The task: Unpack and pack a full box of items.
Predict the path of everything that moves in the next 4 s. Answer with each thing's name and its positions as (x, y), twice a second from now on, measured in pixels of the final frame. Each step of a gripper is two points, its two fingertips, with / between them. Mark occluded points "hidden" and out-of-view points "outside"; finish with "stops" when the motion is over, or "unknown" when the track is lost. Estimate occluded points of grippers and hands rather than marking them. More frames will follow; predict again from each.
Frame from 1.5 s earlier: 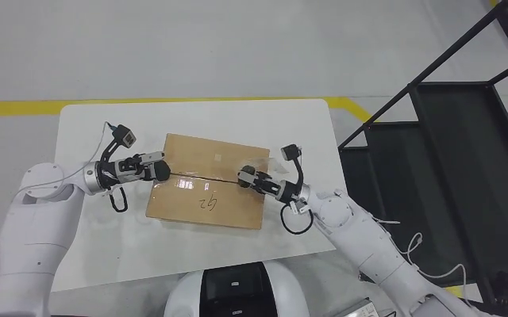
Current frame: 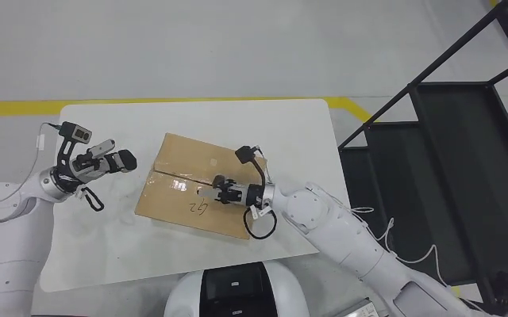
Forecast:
clear packing tape strip: (233, 186) (221, 183) (209, 179) (206, 179) stops
robot's left gripper: (137, 156)/(110, 143) (129, 160)/(100, 146) (124, 162)/(94, 149) (132, 164)/(104, 150) (139, 163)/(112, 152) (169, 176)/(144, 167) (209, 187)/(202, 176) (221, 180)/(225, 172) (199, 153)/(179, 140)
robot's right gripper: (198, 192)/(214, 184) (177, 182)/(198, 177) (158, 171)/(184, 169) (156, 174)/(178, 165) (193, 191)/(206, 173) (272, 178)/(265, 169) (328, 171)/(311, 164) (336, 177)/(319, 167) (335, 178)/(314, 166)

